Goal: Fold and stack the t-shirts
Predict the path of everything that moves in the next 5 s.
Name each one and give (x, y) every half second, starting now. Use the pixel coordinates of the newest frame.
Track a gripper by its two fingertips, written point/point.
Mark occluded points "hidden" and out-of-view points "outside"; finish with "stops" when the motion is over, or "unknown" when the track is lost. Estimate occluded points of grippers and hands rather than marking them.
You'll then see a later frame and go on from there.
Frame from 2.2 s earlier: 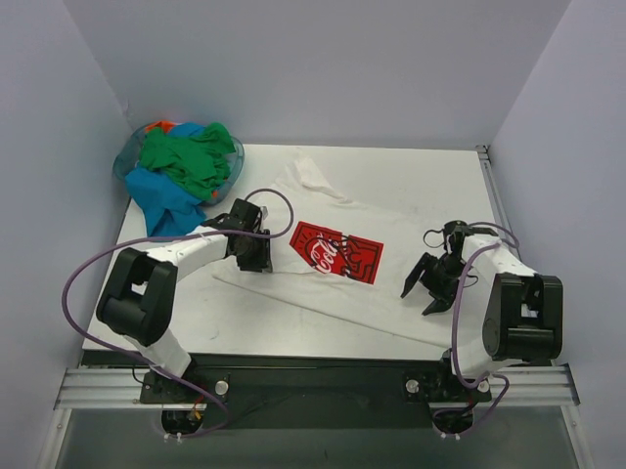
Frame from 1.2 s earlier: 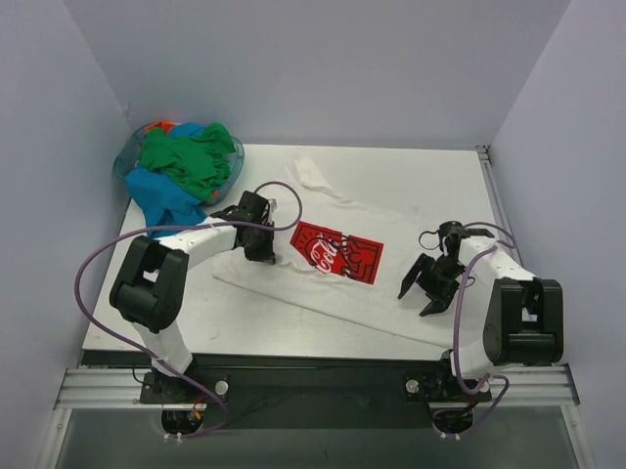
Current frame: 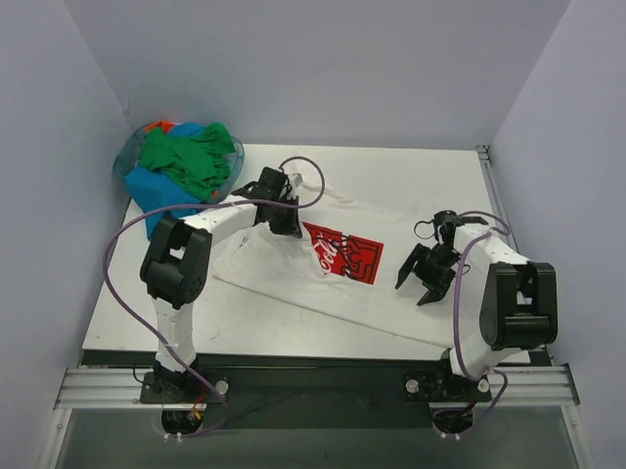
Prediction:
white t-shirt with red print: (346, 258) (346, 258) (346, 258) (346, 258) (346, 258) (346, 258) (346, 258) (344, 261) (340, 270) (338, 279) (336, 283)
robot's left gripper: (301, 236)/(301, 236) (312, 229)/(312, 229) (322, 232)/(322, 232) (326, 233)/(326, 233) (332, 234)/(332, 234) (332, 230)/(341, 231) (288, 214)/(301, 214) (271, 242)/(285, 241) (262, 267)/(277, 265) (260, 280)/(276, 278) (259, 275)/(275, 273)

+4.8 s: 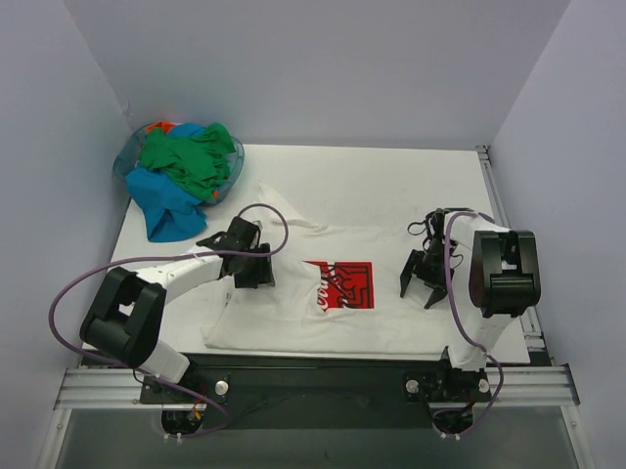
white t-shirt with red print: (336, 283) (336, 283) (336, 283) (336, 283) (337, 283) (337, 282) (338, 283) (338, 283) (338, 283) (338, 276) (348, 251)
robot's left gripper: (257, 285)/(274, 283) (260, 225)/(277, 223) (258, 200)/(274, 197) (255, 193)/(271, 189) (257, 192)/(272, 187) (263, 197)/(278, 192) (263, 186)/(276, 181) (260, 186)/(273, 181) (269, 183)/(269, 183) (276, 163)/(276, 163) (276, 147)/(276, 147)
robot's right gripper: (403, 296)/(426, 307) (410, 251)/(432, 264) (445, 226)/(462, 239) (440, 230)/(453, 238) (438, 229)/(448, 236) (445, 233)/(447, 234) (452, 239)/(454, 240) (452, 240)/(454, 241) (452, 240)/(454, 241) (453, 233)/(456, 235) (458, 197)/(461, 199)

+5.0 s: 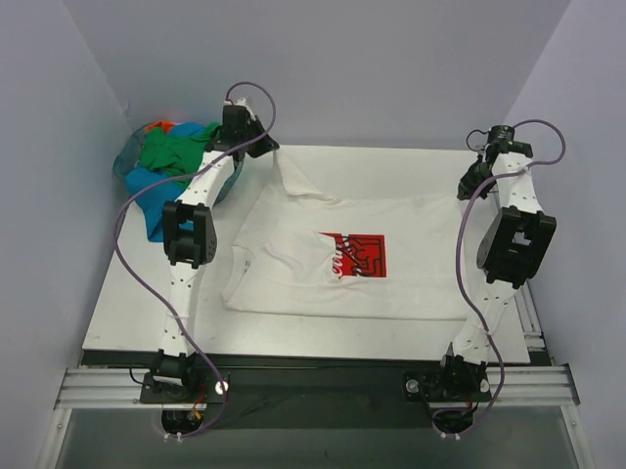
white t-shirt with red print: (348, 251) (348, 254) (348, 263) (348, 270) (350, 275) stops
robot's left gripper: (277, 146)/(277, 146) (264, 161)/(264, 161) (259, 195)/(259, 195) (254, 207)/(254, 207) (253, 231)/(253, 231) (259, 247)/(259, 247) (266, 252)/(266, 252) (269, 238)/(269, 238) (265, 237)/(265, 237) stops
robot's right gripper: (459, 198)/(461, 199) (450, 220)/(452, 222) (459, 232)/(461, 234) (467, 244)/(469, 246) (471, 260)/(474, 261) (474, 265)/(480, 268) (459, 248)/(482, 257) (371, 225)/(391, 227) (295, 247)/(310, 244) (275, 273)/(287, 268) (280, 276)/(290, 272)

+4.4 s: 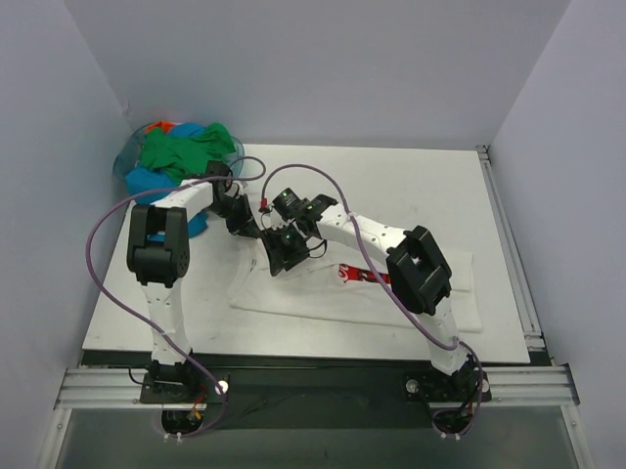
robot's left gripper: (263, 238)/(263, 238) (263, 241)/(263, 241) (263, 241)/(263, 241) (263, 242)/(263, 242) (263, 244)/(263, 244) (263, 243)/(263, 243) (264, 238)/(264, 238) (264, 238)/(264, 238) (264, 238)/(264, 238) (263, 240)/(263, 240) (268, 253)/(268, 253)
robot's right gripper: (274, 273)/(286, 268) (279, 274)/(289, 270) (280, 284)/(289, 279) (284, 280)/(290, 278) (287, 278)/(290, 277) (285, 275)/(289, 273) (278, 277)/(288, 272) (281, 276)/(291, 271) (285, 275)/(290, 272) (290, 273)/(293, 271) (304, 266)/(307, 265)

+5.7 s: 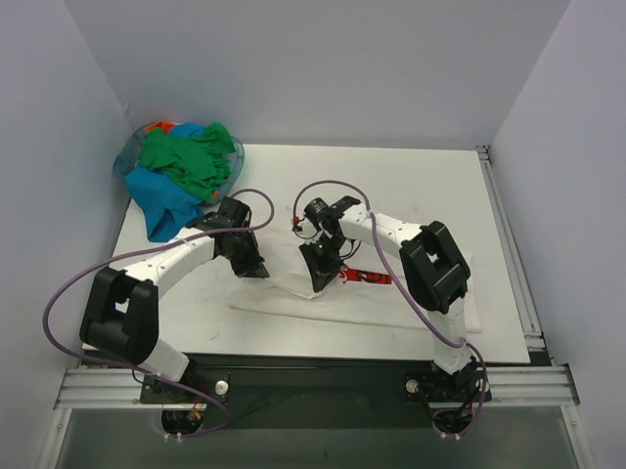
robot's left gripper: (268, 276)/(268, 276) (269, 283)/(279, 278) (274, 270)/(283, 264) (272, 278)/(281, 274) (272, 281)/(281, 277) (273, 282)/(281, 277) (273, 282)/(282, 278) (271, 283)/(280, 278) (268, 282)/(277, 278) (269, 258)/(280, 254) (275, 264)/(287, 259)
robot's right gripper: (316, 291)/(318, 290) (315, 292)/(319, 291) (319, 296)/(324, 294) (321, 297)/(325, 296) (320, 305)/(329, 301) (317, 300)/(327, 295) (316, 298)/(320, 296) (320, 294)/(323, 293) (323, 301)/(332, 298) (347, 271)/(359, 269) (376, 257)/(388, 257)

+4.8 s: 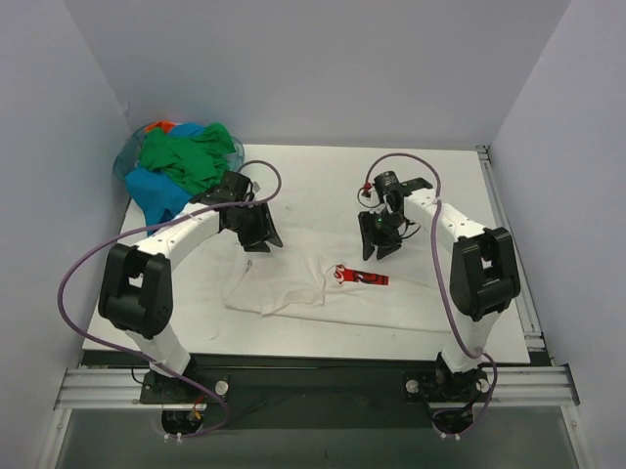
white t-shirt with red print: (349, 280) (352, 278) (356, 271) (356, 270) (355, 269) (346, 262) (340, 256) (339, 255) (336, 255) (327, 250) (322, 242)
robot's left gripper: (270, 250)/(282, 245) (280, 261)/(292, 257) (289, 230)/(299, 226) (292, 217)/(302, 213) (291, 245)/(301, 239) (293, 214)/(301, 208) (300, 195)/(307, 190) (301, 203)/(308, 198) (303, 224)/(310, 219) (298, 206)/(305, 202) (296, 196)/(302, 191)
robot's right gripper: (365, 258)/(377, 257) (383, 267)/(395, 267) (379, 271)/(391, 273) (383, 267)/(396, 270) (390, 282)/(403, 285) (364, 289)/(376, 293) (352, 279)/(365, 282) (362, 300)/(375, 302) (349, 306)/(362, 309) (334, 298)/(346, 302) (325, 283)/(336, 287)

